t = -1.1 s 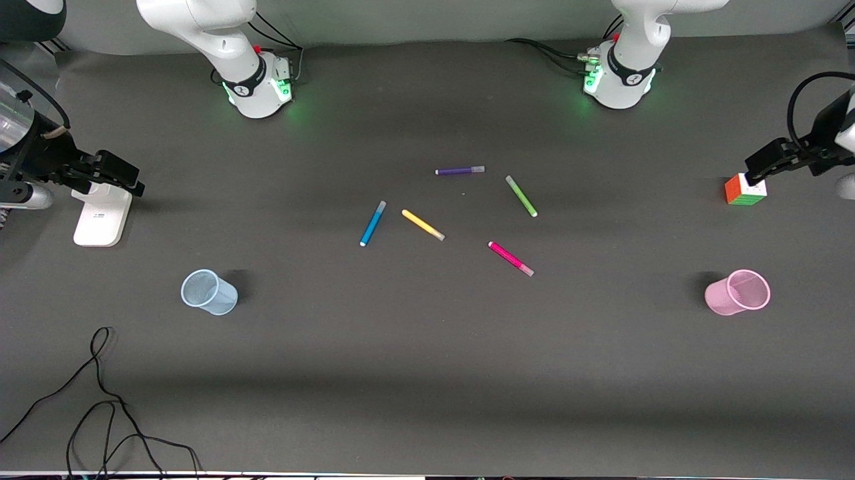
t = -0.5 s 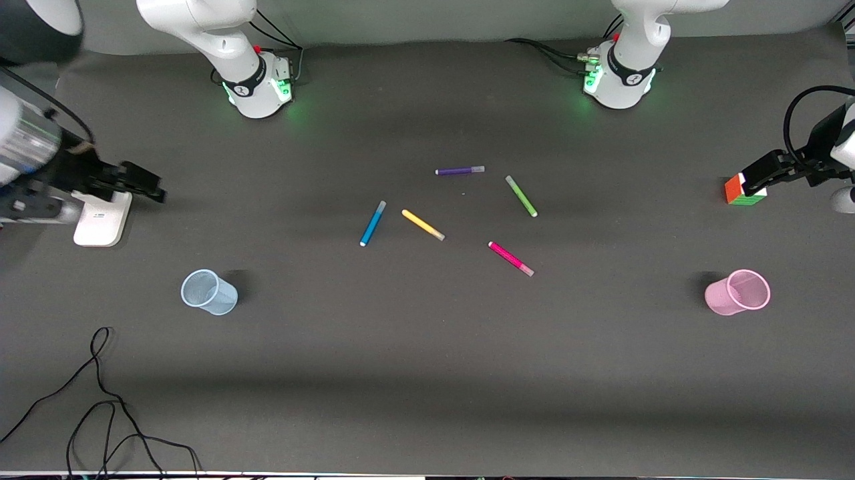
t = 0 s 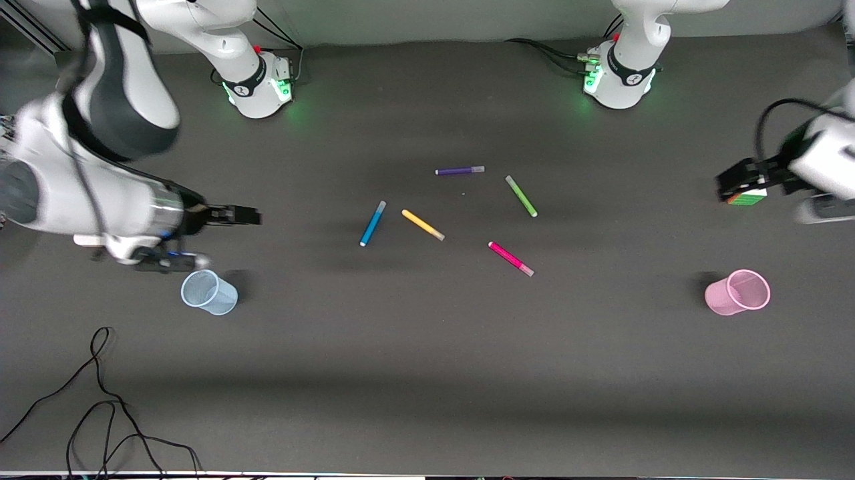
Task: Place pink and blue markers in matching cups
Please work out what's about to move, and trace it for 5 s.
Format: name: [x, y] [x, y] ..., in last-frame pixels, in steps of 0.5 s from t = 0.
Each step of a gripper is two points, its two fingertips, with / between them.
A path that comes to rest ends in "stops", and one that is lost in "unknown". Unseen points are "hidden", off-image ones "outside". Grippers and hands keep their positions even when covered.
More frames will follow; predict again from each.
blue marker: [373, 224] [373, 224] [373, 224] [373, 224] [373, 224] [364, 226] [310, 230] [231, 246] [177, 281] [185, 293] [197, 295]
pink marker: [510, 259] [510, 259] [510, 259] [510, 259] [510, 259] [510, 259] [510, 259] [511, 259] [593, 268] [692, 267] [740, 270]
robot's left gripper: [721, 197]/[780, 191] [604, 246]/[653, 239] [522, 285]/[554, 263] [510, 277]/[535, 250] [496, 268]/[517, 242] [489, 259]/[503, 240] [491, 257]/[501, 244] [494, 253]/[498, 248] [558, 257]/[564, 252] [689, 253]/[696, 249] [737, 257]/[742, 253]
robot's right gripper: [221, 220]/[259, 219] [295, 217]/[333, 219] [333, 224]/[365, 231] [349, 229]/[375, 238] [362, 231]/[370, 234] [360, 234]/[365, 237] [302, 241]/[308, 243] [216, 256]/[224, 257] [156, 292]/[164, 291] [169, 306]/[177, 304] [185, 292]/[193, 291]

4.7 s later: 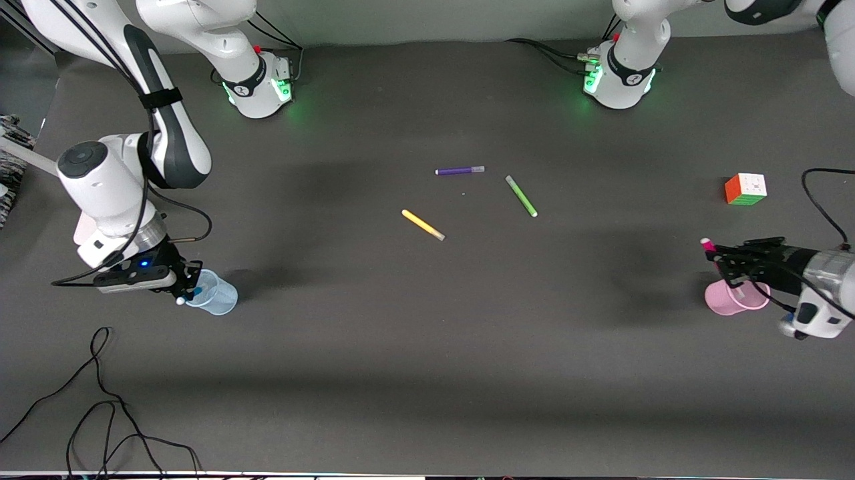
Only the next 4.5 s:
pink marker: [724, 265] [748, 273] [756, 277] [750, 276] [743, 279] [735, 287] stops
robot's left gripper: [707, 254]/[713, 250] [747, 257]/[752, 254] [745, 265]/[749, 262] [741, 266]/[744, 262] [741, 264]/[743, 259] [743, 276]/[757, 257] [774, 282]/[812, 269] [766, 226]/[818, 218] [759, 194]/[816, 188] [733, 213]/[787, 207]
robot's right gripper: [180, 300]/[188, 299] [184, 291]/[192, 290] [169, 290]/[203, 286] [153, 283]/[195, 279] [120, 241]/[167, 235] [112, 200]/[161, 194] [114, 194]/[163, 188] [119, 183]/[169, 180] [112, 183]/[162, 182] [108, 189]/[158, 187]

